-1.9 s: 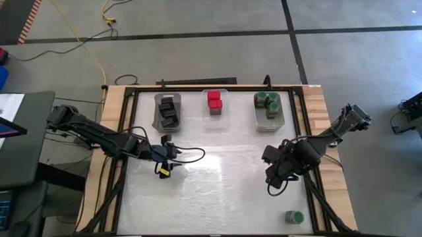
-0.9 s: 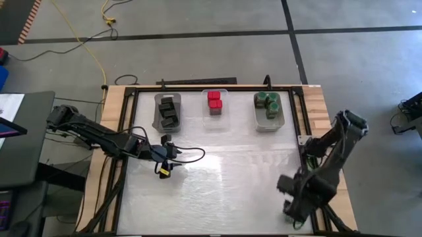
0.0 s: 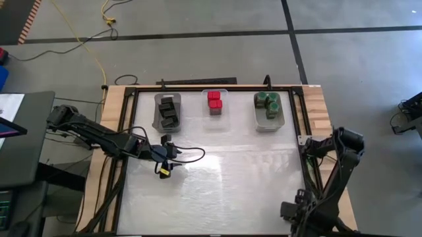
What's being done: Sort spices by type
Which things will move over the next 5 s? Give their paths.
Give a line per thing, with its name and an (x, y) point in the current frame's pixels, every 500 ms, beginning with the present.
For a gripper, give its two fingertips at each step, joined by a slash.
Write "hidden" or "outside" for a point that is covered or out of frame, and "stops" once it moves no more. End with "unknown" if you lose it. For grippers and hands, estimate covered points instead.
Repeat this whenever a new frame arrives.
robot's right gripper: (295, 224)/(298, 205) (294, 225)/(298, 210) (292, 221)/(296, 211) (293, 220)/(295, 208) (279, 201)/(281, 190) (261, 171)/(261, 160) (261, 132)/(261, 121) (264, 116)/(263, 106) (267, 112)/(266, 103) (266, 115)/(265, 107) (262, 115)/(261, 107)

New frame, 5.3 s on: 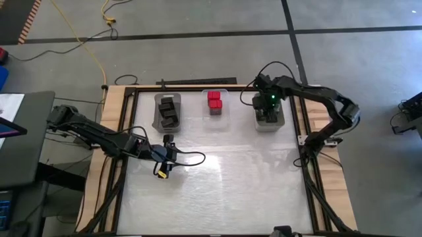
robot's left gripper: (184, 154)/(182, 164) (184, 154)/(182, 164) (184, 154)/(182, 164) (184, 154)/(182, 164) (184, 154)/(182, 164) (184, 154)/(182, 164) (183, 154)/(182, 164) (183, 154)/(182, 164) (183, 150)/(183, 162) (180, 153)/(181, 168) (158, 146)/(158, 161)
robot's right gripper: (264, 117)/(262, 108) (262, 116)/(261, 107) (262, 115)/(260, 107) (262, 116)/(261, 105) (262, 115)/(261, 102) (263, 112)/(263, 99) (265, 137)/(268, 123) (242, 158)/(246, 144) (234, 164)/(239, 150) (230, 167)/(235, 154) (230, 168)/(234, 154)

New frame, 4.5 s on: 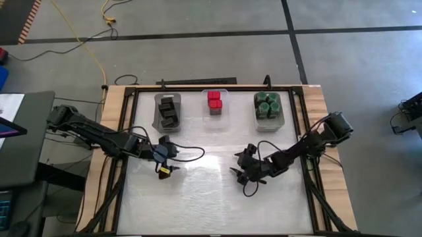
red-lidded spice tin: hidden hidden hidden (145, 151) (145, 151) (145, 151) (145, 151) (145, 150) (148, 150) (160, 148) (180, 141)
robot's left gripper: (180, 153)/(181, 168) (158, 146)/(158, 161) (145, 142)/(145, 157) (142, 140)/(142, 154) (141, 140)/(141, 155) (140, 140)/(141, 154) (140, 141)/(141, 154) (140, 144)/(141, 153) (140, 144)/(141, 153) (153, 142)/(153, 151) (181, 136)/(182, 145)
robot's right gripper: (230, 167)/(235, 154) (230, 168)/(234, 154) (230, 168)/(234, 155) (230, 168)/(234, 155) (231, 171)/(235, 157) (231, 171)/(235, 157) (231, 171)/(235, 157) (231, 171)/(235, 157) (231, 171)/(235, 157) (233, 171)/(237, 157) (236, 174)/(240, 160)

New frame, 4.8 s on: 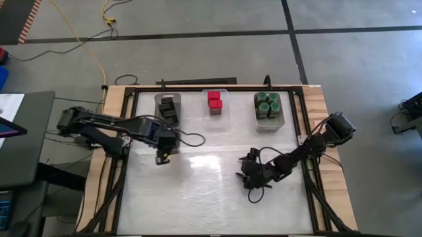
red-lidded spice tin: (172, 147) (192, 131) (211, 116) (215, 114) stops
robot's left gripper: (167, 141)/(168, 150) (199, 116)/(200, 126) (207, 107)/(208, 115) (213, 107)/(214, 115) (212, 111)/(213, 119) (213, 111)/(214, 120) (215, 110)/(217, 118) (214, 110)/(216, 118) (214, 110)/(217, 121) (209, 108)/(212, 119) (193, 123)/(195, 135)

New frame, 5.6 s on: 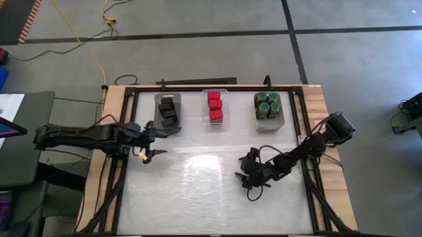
robot's right gripper: (235, 173)/(239, 159) (234, 171)/(239, 158) (234, 171)/(238, 158) (234, 173)/(238, 159) (241, 168)/(244, 155) (247, 150)/(248, 138) (254, 141)/(256, 129) (264, 139)/(265, 126) (264, 143)/(263, 129) (260, 149)/(260, 135) (259, 150)/(259, 136)

